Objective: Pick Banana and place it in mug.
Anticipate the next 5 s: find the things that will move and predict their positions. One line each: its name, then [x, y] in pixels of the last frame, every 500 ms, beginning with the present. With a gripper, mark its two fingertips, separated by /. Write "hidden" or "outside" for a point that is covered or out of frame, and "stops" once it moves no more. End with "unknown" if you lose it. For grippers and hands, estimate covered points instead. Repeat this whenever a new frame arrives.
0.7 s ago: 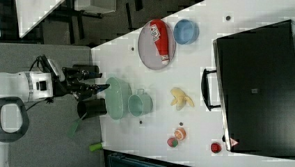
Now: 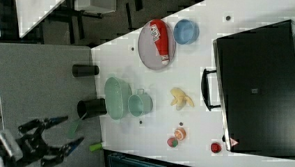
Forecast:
yellow peeled toy banana: [181, 98] [181, 98] [181, 98] [180, 97] [180, 96] [153, 95] [120, 93] [109, 94] [111, 98] [113, 102] [127, 104]
black two-finger gripper: [68, 118]/[84, 138] [122, 111]/[136, 125] [158, 106]/[171, 114] [169, 103]/[179, 108] [180, 100]/[187, 102] [156, 99]/[163, 101] [125, 100]/[132, 101] [113, 101]/[120, 103] [114, 104]/[120, 106] [114, 106]/[120, 110] [123, 107]/[130, 113]

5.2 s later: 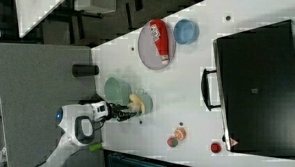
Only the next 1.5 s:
black two-finger gripper: [130, 107]/[137, 114] [121, 103]/[130, 113] [109, 98]/[117, 113] [96, 92]/[102, 115]

